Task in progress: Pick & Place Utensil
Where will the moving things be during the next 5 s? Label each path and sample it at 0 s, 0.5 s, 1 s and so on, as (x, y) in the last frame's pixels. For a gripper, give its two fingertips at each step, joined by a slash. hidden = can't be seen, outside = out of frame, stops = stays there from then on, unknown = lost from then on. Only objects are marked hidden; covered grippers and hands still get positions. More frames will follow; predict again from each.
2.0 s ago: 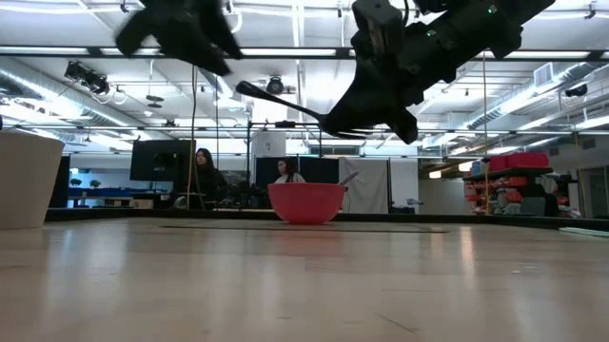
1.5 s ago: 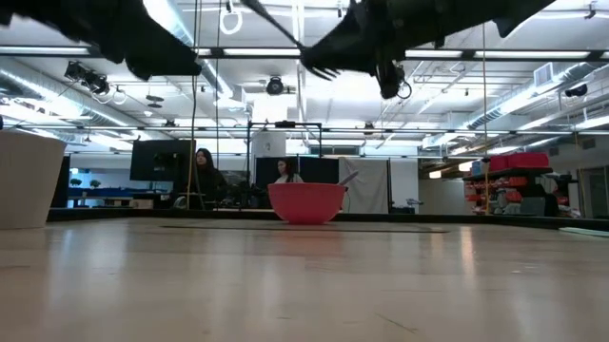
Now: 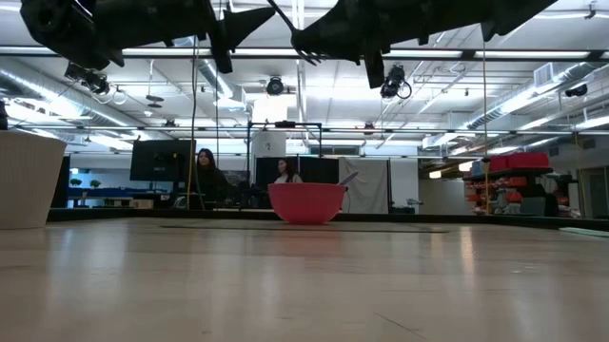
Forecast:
plastic fork: (285, 19) (285, 19) (286, 21) (287, 25) (287, 26) (283, 71) (297, 133) (296, 159) (293, 173) (292, 175) (293, 167)
robot's left gripper: (274, 10)/outside outside (273, 4)/outside (273, 9)/(272, 0) (273, 4)/(273, 3) (274, 48)/(274, 48) (293, 116)/(294, 116) (293, 144)/(293, 144) (289, 155)/(289, 155) (287, 158)/(288, 157) (291, 150)/(291, 150)
robot's right gripper: (295, 43)/(295, 43) (295, 44)/(295, 45) (295, 48)/(295, 48) (295, 48)/(295, 49) (295, 49)/(296, 52) (319, 14)/(330, 36) (315, 27)/(328, 53) stops

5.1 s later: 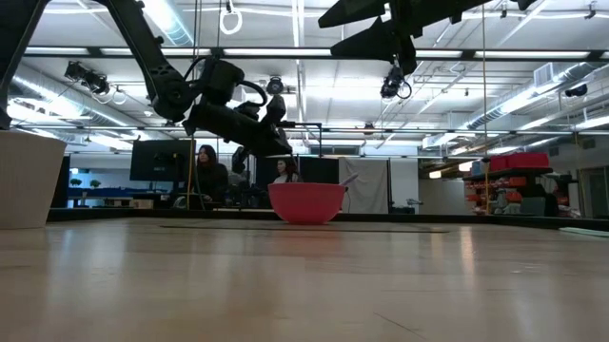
plastic fork: (293, 166) (294, 171) (293, 178) (293, 184) (295, 188) (296, 190) stops
robot's left gripper: (290, 150)/(290, 150) (289, 153)/(289, 152) (291, 163)/(291, 163) (284, 164)/(284, 163) (279, 169)/(279, 169) (282, 183)/(283, 183) (286, 179)/(287, 179) (282, 185)/(285, 181) (282, 187)/(287, 181) (276, 182)/(280, 177) (249, 173)/(254, 167)
robot's right gripper: (319, 25)/(330, 51) (319, 26)/(331, 53) (320, 28)/(331, 55) (319, 22)/(330, 50) (319, 19)/(330, 48) (319, 19)/(330, 48) (319, 19)/(330, 49) (319, 19)/(330, 49) (319, 18)/(329, 48) (320, 24)/(331, 52) (328, 47)/(340, 70)

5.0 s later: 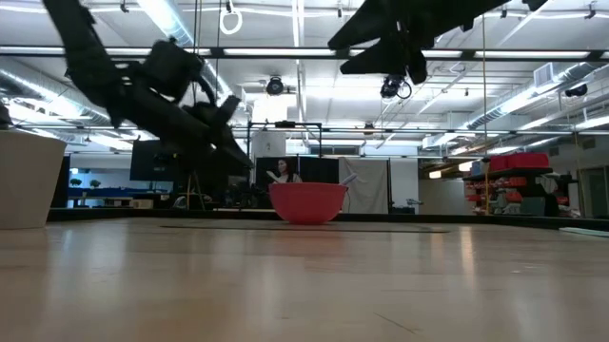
white cup: (19, 180) (19, 180) (19, 180) (19, 180) (19, 180) (27, 180) (55, 180) (83, 179) stops
robot's left gripper: (249, 173)/(254, 167) (219, 131)/(219, 131) (122, 93)/(122, 92) (65, 113)/(63, 109) (41, 138)/(41, 138) (47, 151)/(47, 152) (67, 150)/(66, 150) (84, 146)/(82, 146) (96, 134)/(85, 129) (52, 95)/(54, 76) outside
robot's right gripper: (328, 47)/(340, 70) (327, 50)/(338, 70) (318, 45)/(329, 67) (297, 54)/(310, 78) (296, 52)/(310, 76) (296, 53)/(310, 77) (296, 55)/(310, 78) stops

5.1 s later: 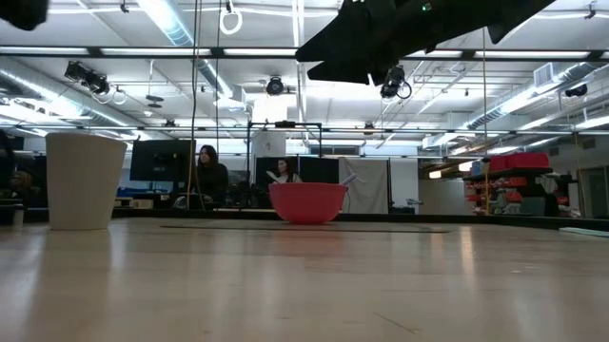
white cup: (84, 181) (84, 181) (84, 181) (84, 181) (84, 181) (85, 181) (86, 181) (98, 181) (113, 181) (146, 143) (184, 94)
robot's left gripper: outside outside/(8, 177) (17, 200)/(53, 199) (12, 210)/(38, 221) outside/(22, 228) (19, 211)/(57, 223) (57, 220)/(93, 225) (86, 205)/(119, 210) (109, 194)/(141, 199) (120, 193)/(149, 198) (174, 127)/(197, 134)
robot's right gripper: (296, 57)/(308, 76) (296, 57)/(308, 76) (296, 58)/(309, 78) (297, 58)/(309, 78) (296, 57)/(308, 78) (297, 59)/(309, 79) (297, 59)/(309, 80) (297, 59)/(309, 80) (297, 60)/(309, 81) (297, 61)/(309, 80) (268, 50)/(279, 70)

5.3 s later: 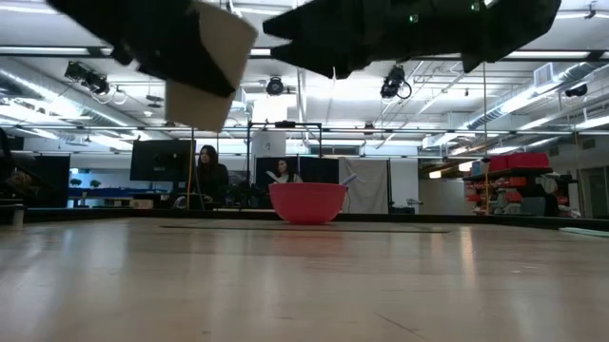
white cup: (207, 65) (257, 55) (277, 53) (282, 54) (283, 56) (284, 57) (312, 57) (353, 82) (372, 137) (374, 173) (380, 180)
robot's left gripper: (210, 92)/(231, 95) (271, 87)/(285, 77) (290, 87)/(305, 76) (289, 90)/(306, 74) (290, 93)/(307, 74) (292, 97)/(312, 70) (215, 66)/(207, 38) (175, 56)/(169, 44) (176, 54)/(174, 42) (176, 54)/(174, 43) (179, 50)/(180, 40)
robot's right gripper: (265, 26)/(271, 54) (268, 15)/(265, 42) (267, 14)/(265, 43) (272, 17)/(270, 46) (272, 24)/(271, 53) (273, 28)/(271, 57) (289, 24)/(289, 51) (340, 60)/(354, 73) (357, 129)/(375, 134) (356, 162)/(375, 168) (364, 168)/(384, 171)

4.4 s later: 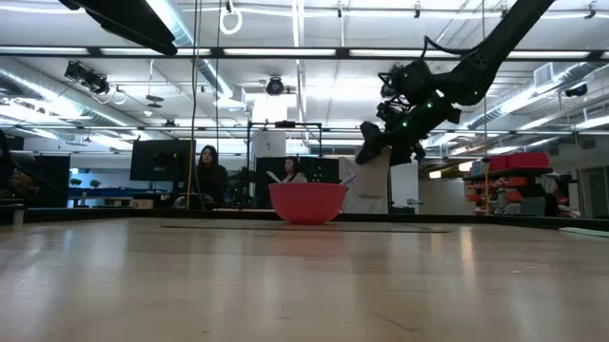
white cup: (373, 172) (380, 179) (380, 186) (380, 193) (378, 197) (382, 196) (381, 192) (380, 198) stops
robot's right gripper: (356, 162)/(375, 167) (364, 169)/(383, 173) (364, 180)/(384, 181) (362, 184)/(384, 185) (358, 189)/(383, 191) (363, 189)/(388, 190) (362, 184)/(388, 188) (363, 194)/(389, 197) (369, 203)/(395, 205) (369, 207)/(393, 207) (383, 217)/(405, 214)

